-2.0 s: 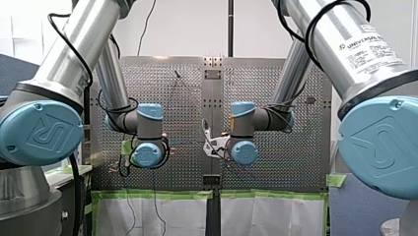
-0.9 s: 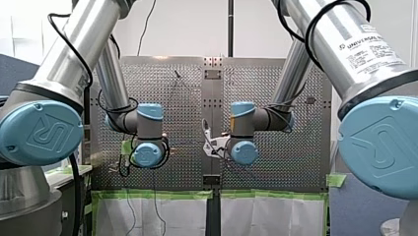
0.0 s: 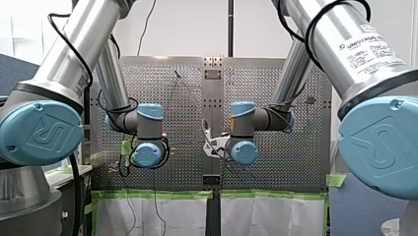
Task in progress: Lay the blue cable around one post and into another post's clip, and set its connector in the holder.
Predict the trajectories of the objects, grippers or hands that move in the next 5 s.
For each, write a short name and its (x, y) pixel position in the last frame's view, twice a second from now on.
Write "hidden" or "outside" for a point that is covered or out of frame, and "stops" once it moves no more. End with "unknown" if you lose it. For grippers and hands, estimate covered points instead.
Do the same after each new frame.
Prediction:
blue cable: (155, 185) (155, 185) (155, 185) (155, 185) (155, 185) (155, 185) (155, 185) (156, 185) (157, 186) (160, 178) (164, 170)
robot's left gripper: (164, 144) (164, 144) (164, 144) (164, 144) (164, 144) (165, 144) (165, 144) (167, 142) (172, 144) (170, 136) (175, 124)
robot's right gripper: (227, 140) (227, 140) (227, 140) (227, 140) (227, 140) (227, 140) (227, 140) (226, 151) (228, 164) (229, 154) (226, 126)

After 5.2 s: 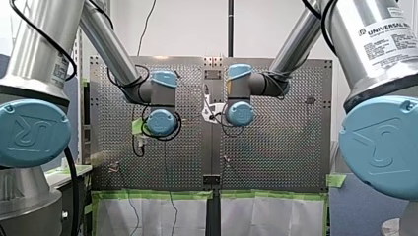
blue cable: (166, 167) (168, 158) (167, 150) (166, 142) (166, 136) (165, 138) (162, 143) (157, 149) (158, 152) (159, 155) (159, 157)
robot's left gripper: (173, 123) (171, 115) (166, 92) (160, 66) (161, 57) (164, 59) (158, 55) (160, 61) (161, 70) (165, 78) (167, 80)
robot's right gripper: (226, 114) (221, 93) (220, 79) (218, 69) (216, 57) (214, 60) (214, 65) (217, 53) (217, 49) (221, 60) (229, 72)

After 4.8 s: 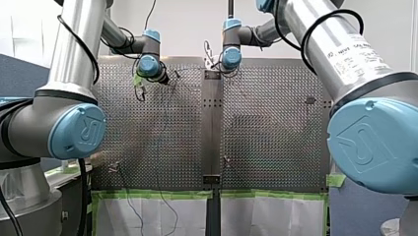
blue cable: (160, 156) (158, 157) (158, 154) (162, 147) (167, 140) (174, 131) (179, 129) (183, 135) (184, 137) stops
robot's right gripper: (225, 67) (235, 78) (247, 94) (256, 122) (259, 152) (266, 180) (274, 211) outside outside (285, 198) (275, 169)

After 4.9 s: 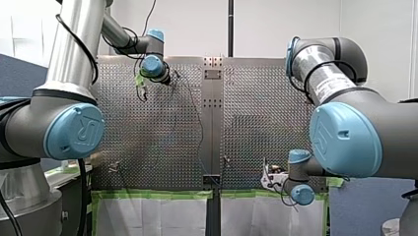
robot's left gripper: (167, 80) (168, 80) (169, 82) (166, 82) (155, 77) (156, 58) (161, 41) (171, 52) (171, 56) (167, 57) (163, 56)

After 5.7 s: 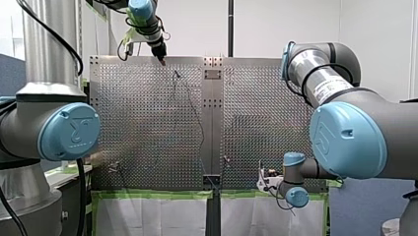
robot's left gripper: (163, 56) (163, 57) (164, 55) (174, 74) (182, 102) (190, 129) (193, 156) (204, 157) (219, 157) (229, 164) (228, 174)
robot's right gripper: (273, 176) (273, 176) (272, 177) (271, 177) (269, 178) (268, 179) (267, 175) (265, 166) (263, 155) (259, 149) (257, 148)

